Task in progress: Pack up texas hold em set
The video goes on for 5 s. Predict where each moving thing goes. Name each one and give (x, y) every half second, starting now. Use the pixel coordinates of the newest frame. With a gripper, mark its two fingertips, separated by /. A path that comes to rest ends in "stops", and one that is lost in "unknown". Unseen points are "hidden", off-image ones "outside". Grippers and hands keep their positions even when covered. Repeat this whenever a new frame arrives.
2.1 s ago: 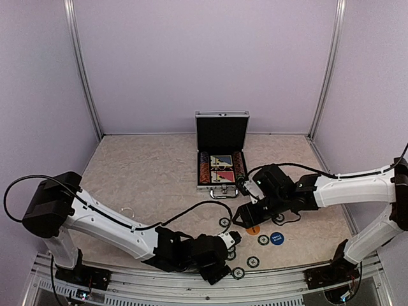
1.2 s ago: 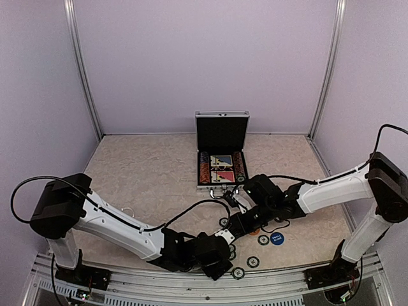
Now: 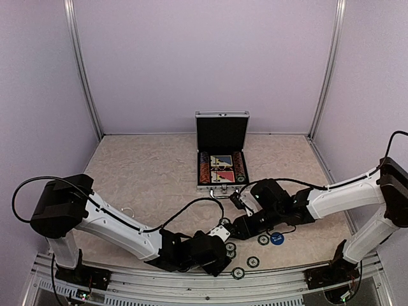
robot's left gripper: (211, 241)/(229, 258) (210, 241)/(228, 258) (209, 240)/(228, 257) (209, 240)/(228, 257) (209, 240)/(228, 257) (208, 239)/(227, 256) (202, 227)/(225, 244) (203, 208)/(227, 218) (201, 214)/(224, 224) (197, 215)/(220, 225) (197, 212)/(220, 221)
robot's right gripper: (227, 235)/(233, 233) (223, 240)/(227, 239) (222, 241)/(228, 240) (226, 239)/(233, 238) (225, 244)/(230, 243) (227, 242)/(234, 240) (239, 229)/(255, 224) (257, 239)/(275, 232) (254, 243)/(270, 236) (254, 244)/(268, 237) (257, 241)/(266, 237)

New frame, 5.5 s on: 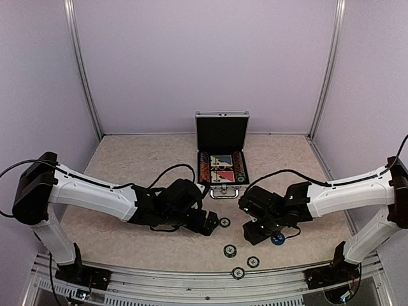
robot's left gripper: (195, 214)/(219, 223) (184, 211)/(208, 218) (180, 211)/(204, 217) (180, 211)/(204, 217) (179, 210)/(203, 216) (177, 210)/(201, 216) stops
robot's right gripper: (246, 237)/(255, 232) (227, 244)/(236, 238) (224, 250)/(233, 243) (222, 252)/(234, 243) (217, 234)/(235, 223) (218, 228)/(235, 219) (216, 226)/(230, 219) stops

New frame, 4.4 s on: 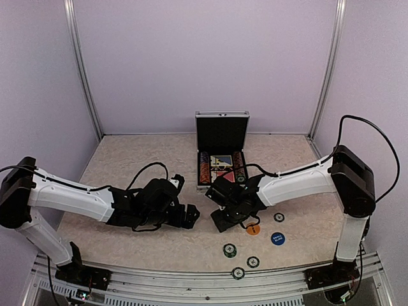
robot's right gripper: (216, 225)/(229, 219) (218, 225)/(228, 220) (219, 226)/(230, 220) (216, 229)/(230, 221) (220, 230)/(233, 223) (219, 229)/(230, 223) (220, 227)/(228, 223) (220, 228)/(228, 223) (219, 244)/(228, 237) (227, 253)/(236, 247) (225, 253)/(237, 245)

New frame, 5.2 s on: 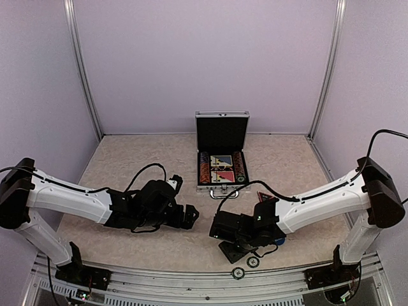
robot's right gripper: (225, 253)/(239, 244) (242, 257)/(259, 247) (248, 265)/(264, 256) (244, 264)/(257, 257) (246, 262)/(256, 257) (241, 256)/(251, 250) (231, 248)/(242, 242) (224, 247)/(234, 240) (223, 249)/(233, 242) (222, 252)/(237, 242) (228, 270)/(244, 258)

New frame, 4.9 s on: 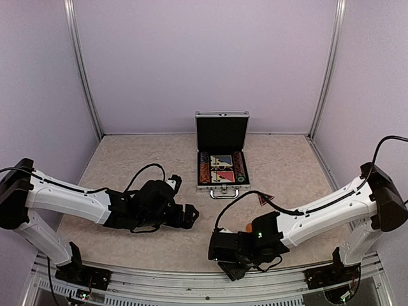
robot's right gripper: (226, 269)/(242, 256) (229, 273)/(245, 261) (228, 275)/(245, 263) (228, 277)/(242, 268) (229, 276)/(239, 269) (225, 265)/(236, 258) (227, 244)/(238, 237) (226, 242)/(237, 235) (235, 232)/(247, 226) (232, 234)/(245, 228) (231, 238)/(244, 232)

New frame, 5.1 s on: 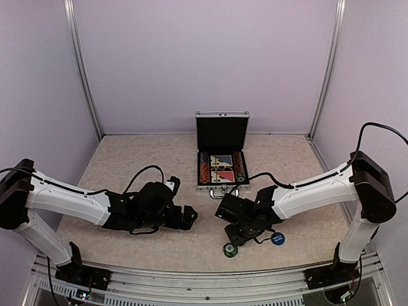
green poker chip: (240, 240) hidden hidden hidden hidden hidden hidden (229, 250) stops
robot's left gripper: (173, 211)/(197, 215) (173, 211)/(197, 215) (173, 211)/(196, 215) (173, 211)/(196, 215) (173, 212)/(197, 216) (173, 212)/(197, 216) (173, 212)/(197, 216) (179, 215)/(203, 221) stops
robot's right gripper: (231, 239)/(244, 233) (233, 243)/(245, 238) (234, 242)/(244, 238) (236, 237)/(247, 232) (224, 246)/(234, 239) (223, 252)/(234, 244) (226, 246)/(242, 237) (262, 220)/(283, 217) (270, 212)/(290, 212) (269, 214)/(286, 214) (270, 213)/(285, 214)

